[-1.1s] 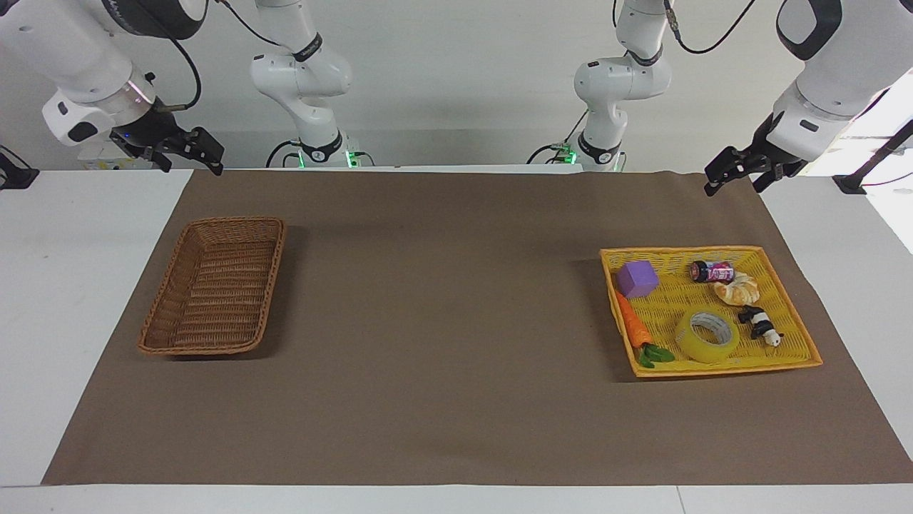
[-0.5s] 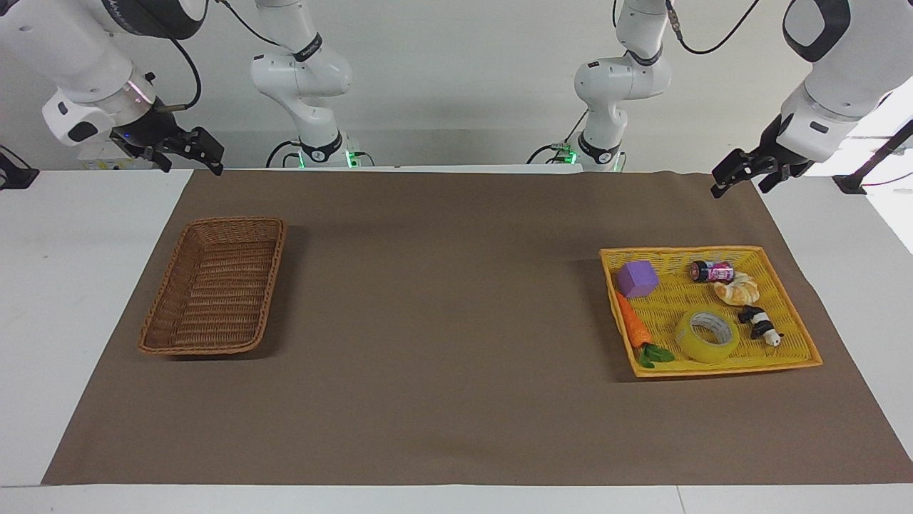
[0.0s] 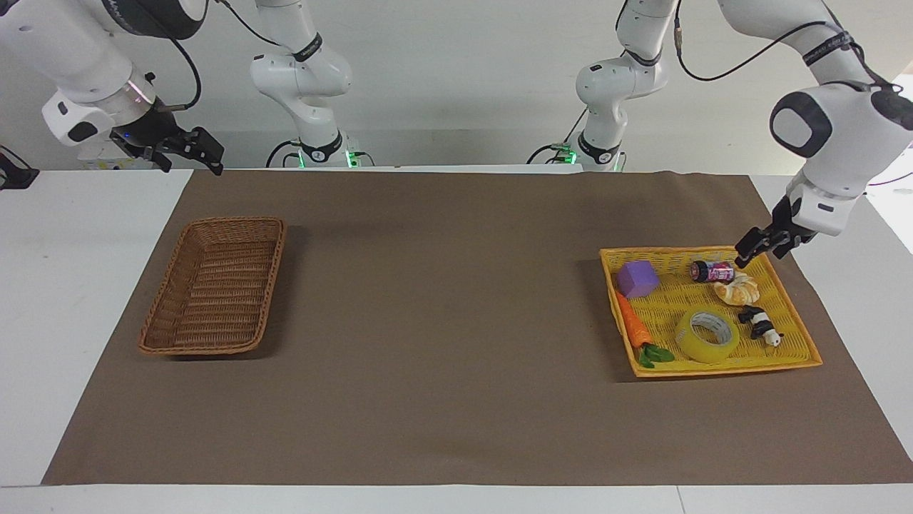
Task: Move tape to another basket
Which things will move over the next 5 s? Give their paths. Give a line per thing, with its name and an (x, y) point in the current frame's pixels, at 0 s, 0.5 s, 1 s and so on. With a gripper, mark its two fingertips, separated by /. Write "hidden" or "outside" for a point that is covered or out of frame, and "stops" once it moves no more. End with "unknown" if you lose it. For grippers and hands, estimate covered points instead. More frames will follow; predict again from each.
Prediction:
yellow tape roll: (706, 336) (706, 336) (706, 335) (707, 332) (679, 323) (583, 304) (529, 293) (525, 290) (510, 282) (503, 276) (501, 272)
robot's left gripper: (741, 268)/(776, 259) (718, 312)/(747, 306) (709, 333)/(732, 328) (716, 336)/(724, 334) (718, 323)/(727, 321) (559, 303)/(567, 301) (543, 298)/(552, 296) (537, 296)/(545, 293) (521, 286)/(530, 284) (516, 280)/(524, 279) (512, 275)/(521, 274)
robot's right gripper: (169, 168)/(218, 171) (169, 168)/(218, 171) (169, 168)/(218, 171) (169, 168)/(218, 171) (169, 168)/(218, 171) (169, 168)/(218, 171) (181, 178)/(229, 171) (327, 250)/(350, 230) (429, 287)/(444, 274) (463, 283)/(480, 271) (472, 281)/(491, 269)

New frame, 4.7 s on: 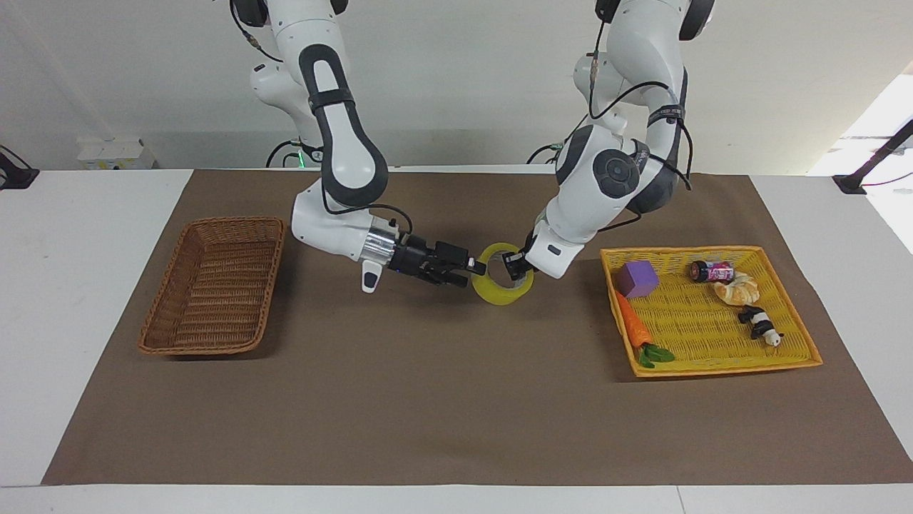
yellow tape roll: (502, 274) (500, 271) (499, 268) (499, 266) (464, 275) (295, 264) (219, 246) (228, 264) (230, 270) (227, 276) (225, 278)
robot's left gripper: (514, 278)/(522, 276) (510, 273)/(519, 272) (511, 272)/(520, 270) (510, 267)/(522, 265) (597, 225)/(633, 215) (741, 209)/(779, 199) (758, 208)/(796, 197) (775, 205)/(814, 192) (783, 184)/(824, 171) stops
robot's right gripper: (467, 283)/(484, 270) (475, 279)/(494, 267) (483, 278)/(494, 271) (484, 277)/(494, 270) (448, 287)/(458, 279) (283, 276)/(287, 269) (197, 251)/(201, 243) (215, 275)/(223, 267) (219, 281)/(227, 273) (199, 285)/(219, 270) (152, 259)/(195, 241)

